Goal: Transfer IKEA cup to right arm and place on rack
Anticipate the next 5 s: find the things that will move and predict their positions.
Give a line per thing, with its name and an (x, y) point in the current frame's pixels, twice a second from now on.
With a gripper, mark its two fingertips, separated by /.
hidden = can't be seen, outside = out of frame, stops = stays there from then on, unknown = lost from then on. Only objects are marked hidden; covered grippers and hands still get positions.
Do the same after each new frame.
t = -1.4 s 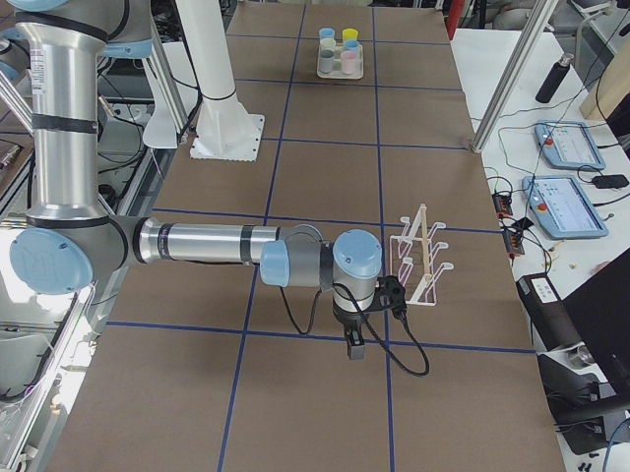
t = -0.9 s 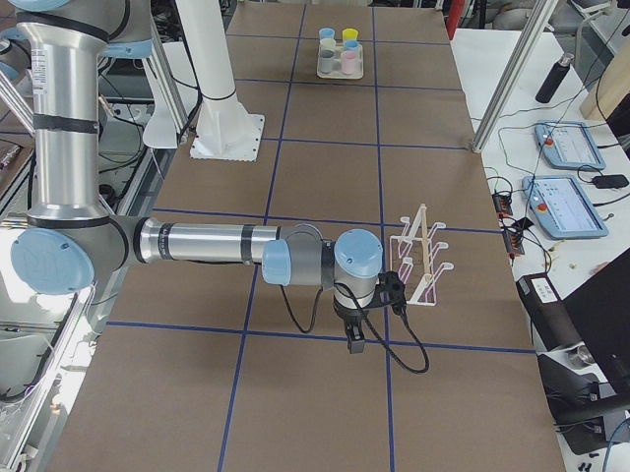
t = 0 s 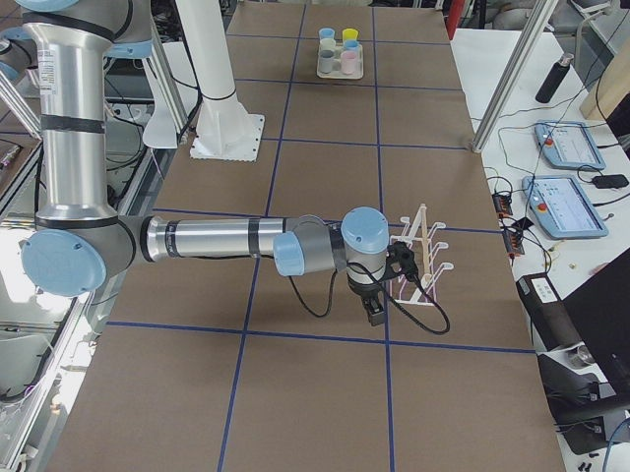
yellow cup: (349, 37) (349, 37) (349, 37) (349, 37) (349, 37) (351, 35) (355, 29) (359, 23) (364, 20) (371, 21) (377, 23)
robot's left gripper: outside outside outside/(359, 7) (359, 16)/(354, 24) (355, 26)/(351, 32) (352, 32)/(349, 36) (351, 33)/(351, 34) (358, 21)/(358, 21) (366, 6)/(366, 7) outside (373, 21)/(373, 21)
robot's right gripper: (360, 279)/(373, 310) (358, 236)/(372, 264) (347, 193)/(358, 219) (344, 180)/(354, 205) (344, 181)/(355, 205) (344, 181)/(355, 206) (344, 181)/(355, 206) (346, 175)/(358, 199) (356, 157)/(374, 177) (360, 129)/(380, 143) (358, 110)/(376, 122)

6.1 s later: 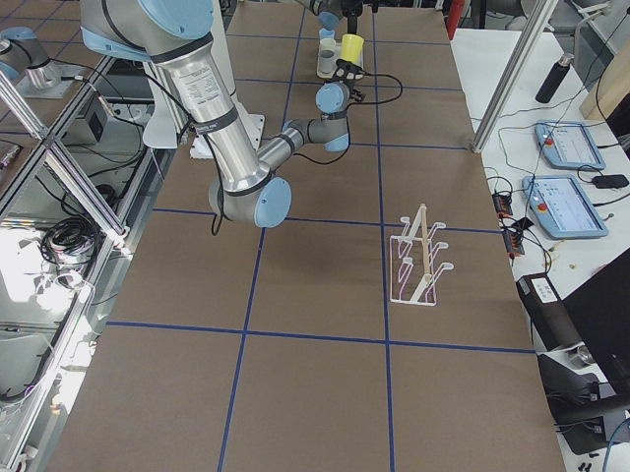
yellow cup: (351, 49) (346, 56) (341, 62) (339, 66) (338, 68) (338, 68) (338, 69) (354, 72) (370, 76) (387, 83) (409, 104)
robot's left gripper: (352, 48)/(352, 48) (349, 53)/(349, 52) (342, 62)/(342, 62) (338, 68)/(338, 68) (338, 69)/(338, 69) (338, 69)/(338, 69) (338, 69)/(338, 69) (340, 69)/(341, 63) (354, 54)/(356, 44) (371, 42)/(370, 39) (385, 17)/(380, 22)
robot's right gripper: (337, 84)/(357, 92) (328, 77)/(349, 85) (326, 75)/(347, 84) (326, 75)/(347, 83) (326, 74)/(347, 83) (326, 74)/(344, 81) (327, 76)/(342, 82) (327, 76)/(343, 82) (339, 83)/(355, 89) (371, 92)/(386, 98) (395, 109)/(413, 109)

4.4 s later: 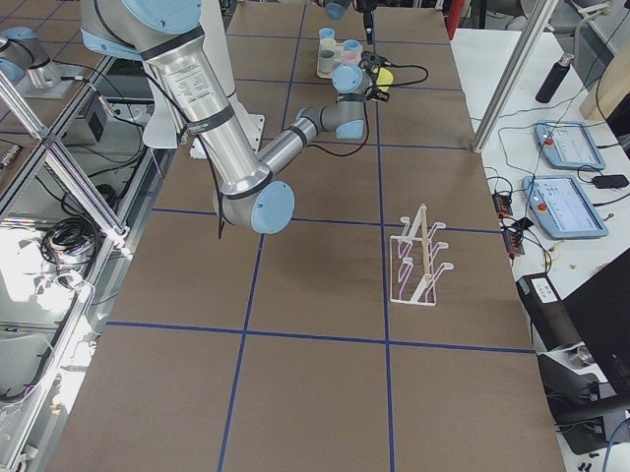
yellow cup: (382, 79) (404, 99) (426, 122) (446, 148) (466, 175) (462, 201) (459, 228) (457, 234) (456, 233) (454, 233) (451, 235)
robot's left gripper: (368, 46)/(367, 41) (382, 23)/(377, 25) (389, 3)/(381, 13) (385, 3)/(378, 13) stops
robot's right gripper: (364, 90)/(380, 96) (389, 104)/(407, 106) (421, 132)/(442, 125) (455, 161)/(474, 146) (471, 195)/(486, 181) (471, 234)/(485, 218) (462, 243)/(476, 228) (458, 242)/(471, 227) (460, 238)/(472, 223) (459, 240)/(471, 225) (453, 247)/(466, 232)

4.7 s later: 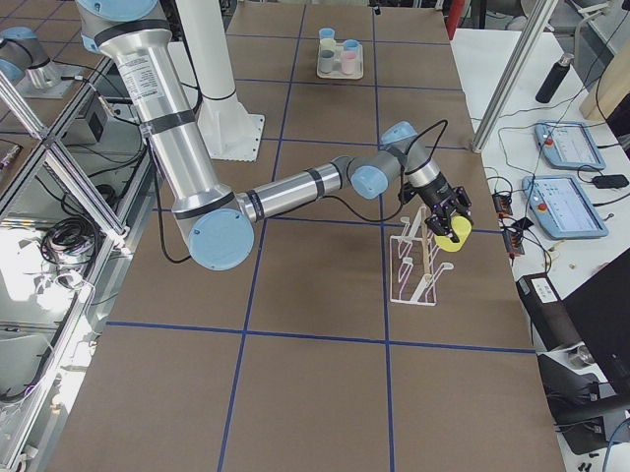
yellow cup: (454, 233) (449, 237) (444, 240) (441, 252) stops
robot's left gripper: (384, 5)/(377, 14) (384, 6)/(377, 14) (384, 6)/(377, 15) (384, 6)/(377, 15) (384, 6)/(377, 15) (383, 6)/(377, 15) (376, 9)/(369, 18) (365, 20)/(361, 29) (353, 34)/(350, 42) (352, 39)/(351, 43) (354, 40)/(354, 40)
robot's right gripper: (456, 242)/(469, 227) (451, 249)/(463, 234) (446, 249)/(458, 235) (442, 251)/(454, 236) (441, 247)/(456, 228) (438, 215)/(457, 193) (406, 179)/(434, 165) (368, 150)/(393, 152) (353, 140)/(375, 147) stops

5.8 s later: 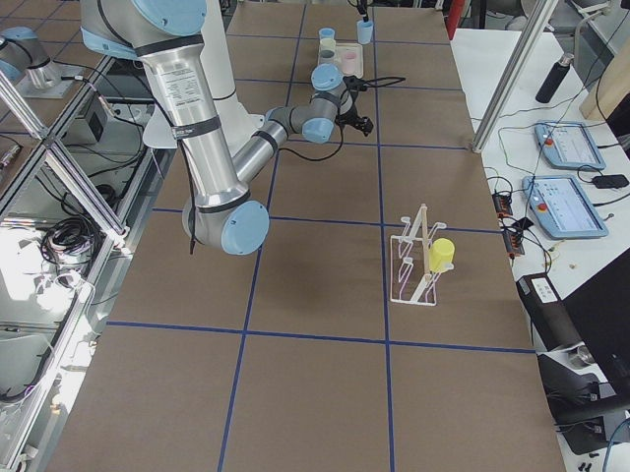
light blue cup: (365, 31) (366, 24) (367, 17) (353, 29) (342, 49) (335, 63) (333, 68) (332, 73) stops
robot's left gripper: (365, 22)/(365, 22) (371, 13)/(371, 13) (366, 9)/(366, 9) (353, 23)/(353, 23) (342, 46)/(343, 46) (335, 60)/(335, 60) (331, 67)/(331, 67) stops
robot's right gripper: (344, 128)/(366, 134) (339, 124)/(361, 129) (326, 111)/(348, 115) (319, 92)/(341, 98) (316, 87)/(337, 95) stops

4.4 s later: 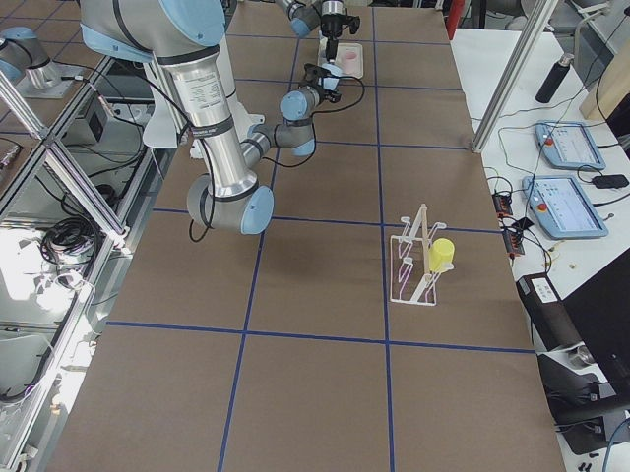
light blue cup: (331, 77) (331, 77) (331, 77) (331, 77) (331, 78) (344, 87) (365, 93) (388, 100) (413, 113) (434, 138) (451, 173)
robot's left gripper: (330, 71)/(330, 71) (330, 71)/(330, 71) (330, 72)/(330, 72) (330, 72)/(330, 71) (331, 69)/(334, 63) (344, 62)/(346, 60) (359, 36)/(356, 42) outside/(364, 10) outside/(364, 3) stops
robot's right gripper: (316, 84)/(336, 91) (316, 84)/(336, 91) (319, 84)/(334, 90) (319, 84)/(334, 89) (320, 86)/(334, 91) (333, 97)/(347, 101) (355, 111)/(370, 112) (382, 114)/(399, 108) (418, 134)/(436, 120) (445, 153)/(459, 135) (460, 182)/(470, 166)

